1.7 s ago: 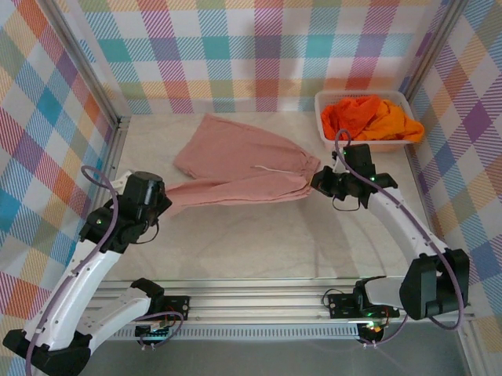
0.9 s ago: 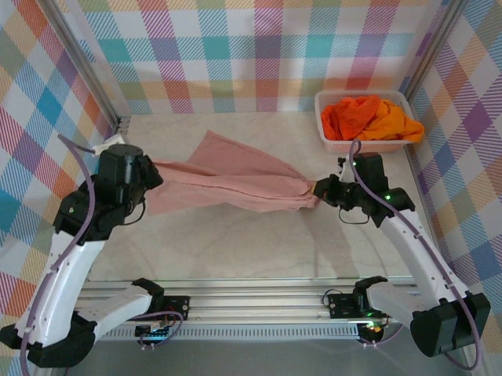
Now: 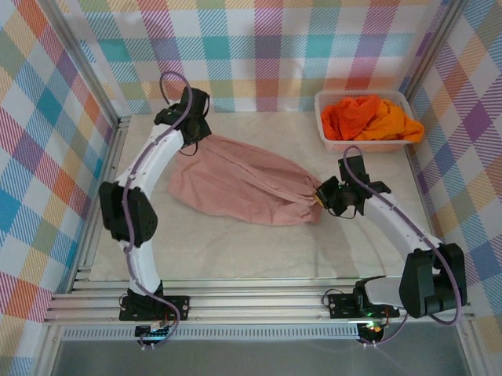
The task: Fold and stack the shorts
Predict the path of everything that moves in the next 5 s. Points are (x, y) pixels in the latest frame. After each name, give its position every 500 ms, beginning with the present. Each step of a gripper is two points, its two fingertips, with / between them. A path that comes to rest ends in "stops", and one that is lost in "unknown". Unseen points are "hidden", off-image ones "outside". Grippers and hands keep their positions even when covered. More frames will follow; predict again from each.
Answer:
pink shorts: (242, 182) (246, 180) (249, 179) (252, 179) (251, 185) (250, 192) (248, 194) (252, 194) (278, 197) (297, 198) (298, 202)
robot's left gripper: (193, 134)/(193, 134) (200, 126)/(212, 118) (200, 146)/(220, 130) (205, 178)/(224, 164) (188, 207)/(208, 192) (196, 190)/(215, 176) (197, 208)/(217, 194) (195, 199)/(215, 186) (199, 189)/(220, 179) (233, 195)/(250, 189) (244, 203)/(261, 197)
robot's right gripper: (318, 197)/(319, 198) (328, 171)/(334, 193) (307, 152)/(318, 176) (298, 154)/(312, 174) (294, 161)/(309, 178) (319, 179)/(341, 190) (315, 202)/(330, 209) (321, 202)/(321, 202) (350, 178)/(351, 178) (359, 177)/(360, 177) (364, 199)/(371, 198)

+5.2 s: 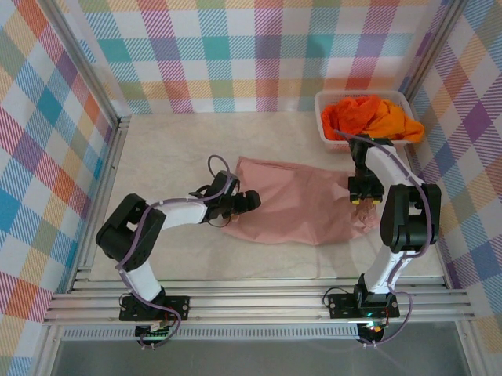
pink shorts: (298, 203) (271, 206) (271, 206) (272, 207) (279, 207) (288, 205) (295, 204) stops
robot's left gripper: (238, 208)/(257, 202) (209, 214)/(228, 205) (207, 214)/(227, 205) (204, 216)/(225, 206) (212, 199)/(232, 191) (223, 202)/(243, 196) (219, 206)/(239, 198) (212, 198)/(232, 188) (253, 172)/(266, 157) (272, 190)/(285, 173) (264, 185)/(279, 171)
robot's right gripper: (359, 202)/(372, 202) (340, 204)/(365, 213) (331, 208)/(348, 217) (340, 212)/(341, 212) (358, 175)/(359, 175) (349, 152)/(350, 151) (296, 179)/(301, 177) (249, 189)/(271, 193) (271, 197)/(290, 212) (276, 207)/(290, 225) (281, 196)/(299, 211)

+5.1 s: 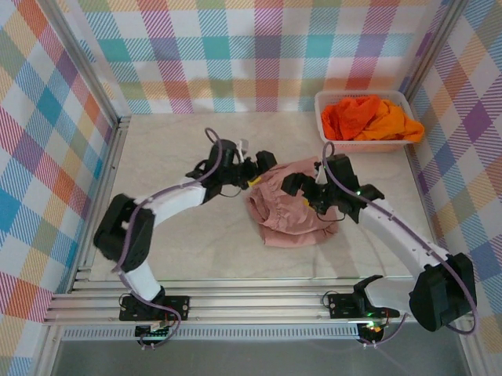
pink shorts: (293, 204) (310, 204) (327, 204) (347, 205) (376, 208) stops
red-orange shorts: (351, 117) (351, 117) (351, 117) (351, 117) (351, 117) (351, 117) (351, 117) (350, 117) (344, 106) (311, 91) (249, 94)
yellow-orange shorts: (385, 122) (385, 122) (385, 122) (385, 122) (385, 122) (385, 122) (385, 122) (385, 122) (380, 123) (368, 123) (358, 120)
robot's left gripper: (260, 176)/(276, 162) (193, 169)/(212, 155) (185, 187)/(205, 172) (186, 191)/(206, 177) (187, 191)/(207, 177) (188, 189)/(207, 175) (191, 190)/(209, 177) (191, 193)/(210, 179) (192, 196)/(211, 182) (191, 194)/(210, 181) (183, 190)/(203, 176)
robot's right gripper: (283, 188)/(303, 201) (252, 197)/(274, 194) (269, 206)/(277, 205) (322, 206)/(330, 205) (344, 205)/(358, 204) (331, 116)/(357, 123) (339, 110)/(363, 117) (354, 114)/(359, 115) (349, 79)/(349, 79) (318, 32)/(318, 32) (250, 39)/(250, 39)

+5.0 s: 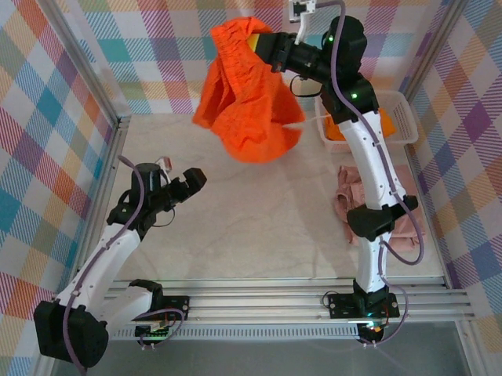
red-orange shorts: (249, 94) (251, 141) (253, 188) (253, 197) (253, 197) (244, 183) (232, 164) (200, 136) (209, 174) (209, 194) (209, 193)
robot's left gripper: (184, 190)/(203, 176) (171, 189)/(191, 174) (182, 197)/(201, 181) (204, 188)/(219, 171) (215, 181)/(222, 172) (218, 169)/(218, 168) (189, 101)/(189, 100) (125, 63)/(125, 63) (146, 92)/(146, 92) (187, 129)/(188, 129) (190, 123)/(191, 123)
robot's right gripper: (251, 38)/(252, 38) (255, 126)/(257, 126) (283, 180)/(302, 171) (262, 203)/(288, 197) (277, 237)/(303, 240) (279, 227)/(280, 228) (286, 149)/(287, 149) (257, 142)/(258, 141) (262, 144)/(264, 143) (277, 163)/(290, 167) (250, 183)/(269, 186)

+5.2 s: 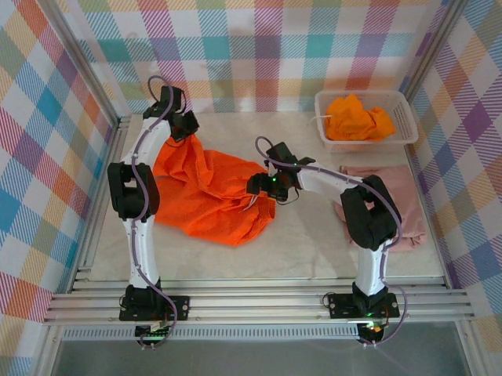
red-orange shorts: (209, 193) (210, 189) (211, 184) (212, 182) stops
robot's left gripper: (192, 130)/(192, 130) (191, 128)/(192, 127) (187, 109)/(187, 109) (181, 111)/(182, 110) (183, 112)/(184, 111) (183, 113)/(184, 112) (183, 112)/(184, 111) (174, 109)/(176, 107) (176, 116)/(178, 113) (178, 116)/(179, 114) (165, 107)/(179, 92)
robot's right gripper: (250, 192)/(268, 196) (247, 171)/(259, 180) (269, 129)/(274, 145) (265, 125)/(276, 137) (231, 155)/(247, 159) (229, 147)/(246, 152) (254, 127)/(268, 136) (255, 128)/(271, 136) (229, 156)/(244, 160) (231, 130)/(245, 138) (248, 129)/(261, 138)

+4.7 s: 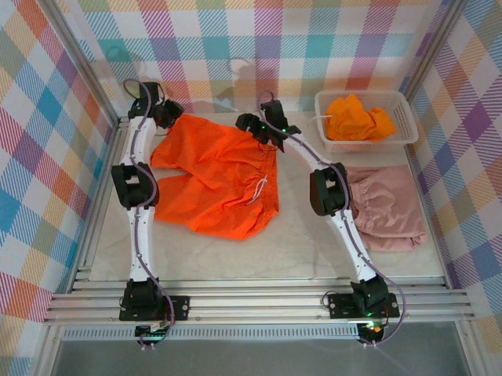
red-orange shorts: (213, 179) (215, 180) (215, 180) (215, 180) (218, 176) (216, 172) (225, 176) stops
robot's left gripper: (177, 116)/(180, 111) (154, 104)/(172, 87) (145, 198)/(164, 177) (153, 228)/(166, 211) (159, 200)/(159, 200) (154, 176)/(178, 163) (151, 213)/(172, 193) (153, 239)/(169, 220) (157, 239)/(167, 228) (161, 235)/(161, 235) (164, 220)/(164, 220)
robot's right gripper: (238, 124)/(252, 132) (250, 132)/(264, 141) (243, 152)/(260, 156) (248, 176)/(265, 181) (254, 166)/(270, 174) (266, 157)/(282, 166) (264, 158)/(280, 166) (279, 189)/(296, 196) (287, 201)/(298, 204) (286, 201)/(289, 202) (277, 202)/(288, 204)

